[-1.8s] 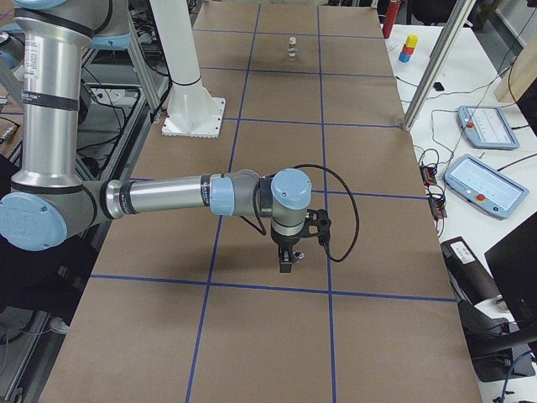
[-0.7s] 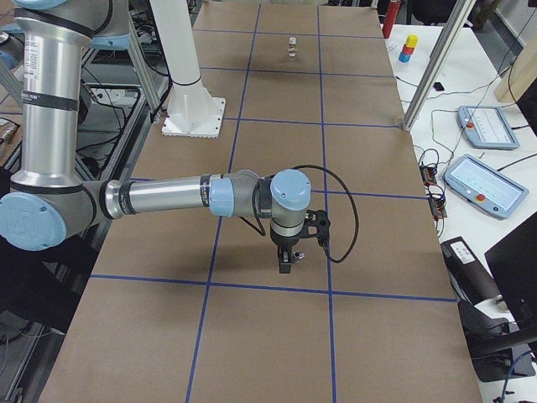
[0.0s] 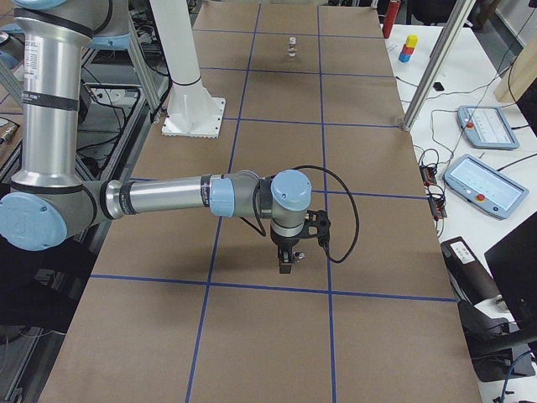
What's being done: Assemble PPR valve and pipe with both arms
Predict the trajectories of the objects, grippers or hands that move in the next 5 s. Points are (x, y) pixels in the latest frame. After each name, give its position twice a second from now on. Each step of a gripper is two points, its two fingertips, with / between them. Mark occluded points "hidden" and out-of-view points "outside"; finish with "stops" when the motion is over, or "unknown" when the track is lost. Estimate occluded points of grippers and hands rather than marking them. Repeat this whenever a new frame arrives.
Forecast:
white PPR valve: (292, 47) (292, 47) (292, 47) (292, 47) (292, 47) (292, 47) (292, 47) (292, 47) (291, 46) (297, 44) (305, 58)
robot's left gripper: outside (301, 14)/(300, 21) (301, 31)/(300, 40) (299, 36)/(298, 44) (297, 38)/(295, 46) (293, 40)/(292, 47) (292, 42)/(290, 48) (292, 44)/(290, 48) (291, 43)/(290, 47) (296, 39)/(296, 44) (314, 55)/(315, 60)

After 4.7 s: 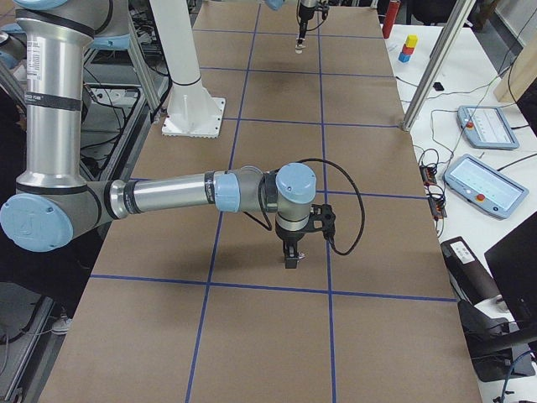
white PPR valve: (300, 44) (308, 67) (316, 91) (318, 106) (312, 114) stops
robot's left gripper: (302, 42)/(302, 47) (322, 67)/(322, 72) (324, 91)/(324, 96) (313, 105)/(313, 111) (311, 109)/(310, 115) (311, 110)/(311, 116) (312, 108)/(311, 118) (314, 104)/(314, 114) (321, 75)/(322, 85) (321, 63)/(321, 72) (321, 62)/(321, 72)
robot's right gripper: (288, 235)/(290, 263) (291, 233)/(294, 261) (298, 235)/(301, 263) (297, 235)/(299, 263) (298, 233)/(300, 261) (298, 232)/(300, 261) (298, 233)/(300, 261) (298, 233)/(300, 261) (294, 230)/(298, 257) (295, 231)/(304, 256) (296, 239)/(306, 262)

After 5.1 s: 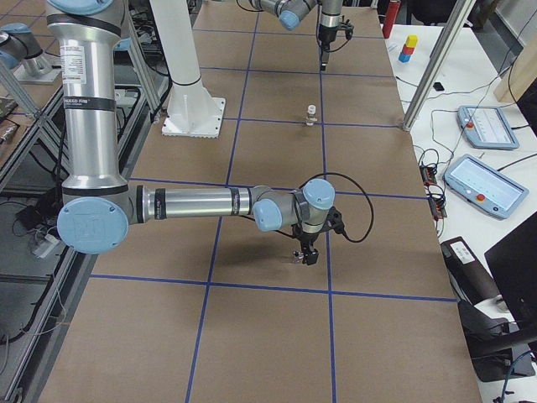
small metal pipe fitting: (298, 256) (298, 256) (298, 256) (298, 256) (298, 256) (298, 256) (299, 257) (301, 255) (312, 232) (321, 205) (322, 165)
robot's left gripper: (321, 62)/(321, 72) (321, 62)/(321, 72) (321, 62)/(321, 72) (320, 63)/(321, 72) (320, 63)/(321, 72) (320, 63)/(320, 72) (320, 63)/(320, 73) (320, 63)/(320, 73) (320, 63)/(320, 72) (317, 52)/(314, 60) (315, 32)/(311, 41)
robot's right gripper: (296, 238)/(306, 261) (295, 239)/(305, 261) (294, 246)/(302, 264) (296, 248)/(302, 262) (296, 249)/(302, 261) (295, 251)/(300, 261) (294, 252)/(298, 262) (294, 253)/(298, 261) (298, 245)/(300, 252) (319, 199)/(321, 206) (328, 139)/(328, 145)

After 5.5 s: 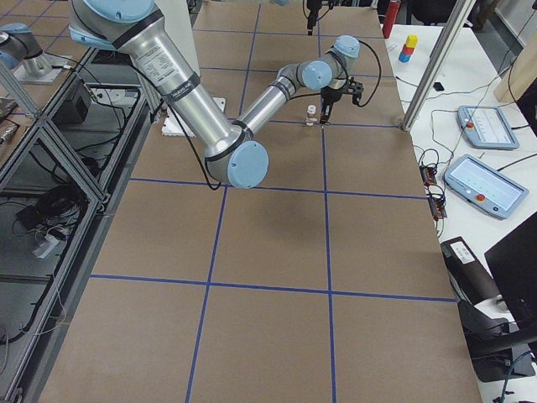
small metal pipe fitting: (323, 123) (320, 110) (317, 105) (314, 101) stops
robot's right gripper: (322, 119)/(322, 123) (320, 105)/(319, 109) (314, 97)/(313, 101) (314, 96)/(313, 99) (314, 96)/(313, 99) (315, 98)/(314, 101) (313, 99)/(312, 102) stops

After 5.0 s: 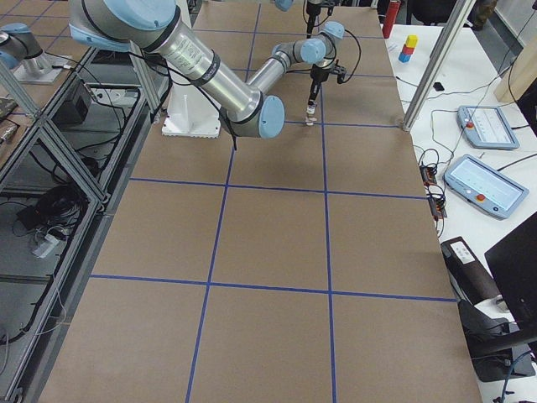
robot's left gripper: (310, 31)/(307, 40) (309, 31)/(307, 40) (310, 31)/(307, 40) (310, 31)/(307, 40) (310, 31)/(307, 40) (311, 29)/(308, 38) (313, 20)/(308, 28) (310, 8)/(305, 16) outside/(303, 2) outside outside
robot's right gripper: (310, 102)/(309, 105) (310, 102)/(309, 105) (311, 103)/(310, 106) (311, 104)/(311, 108) (313, 98)/(311, 108) (315, 87)/(313, 99) (319, 97)/(320, 112) (321, 157)/(329, 174) (318, 209)/(328, 233) (301, 262)/(309, 291) (302, 270)/(310, 300)

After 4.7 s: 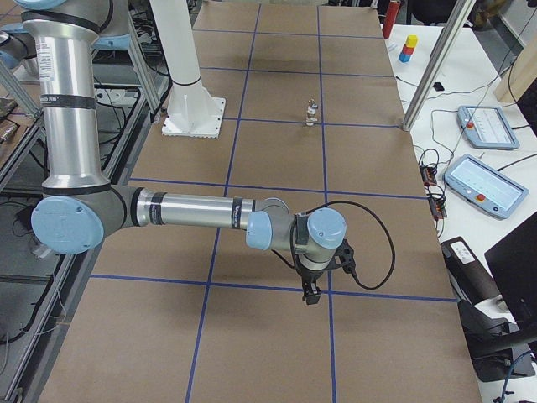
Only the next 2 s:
robot's right gripper: (298, 269)/(306, 298) (308, 266)/(315, 296) (310, 259)/(315, 289) (307, 259)/(311, 289) (305, 260)/(310, 290)

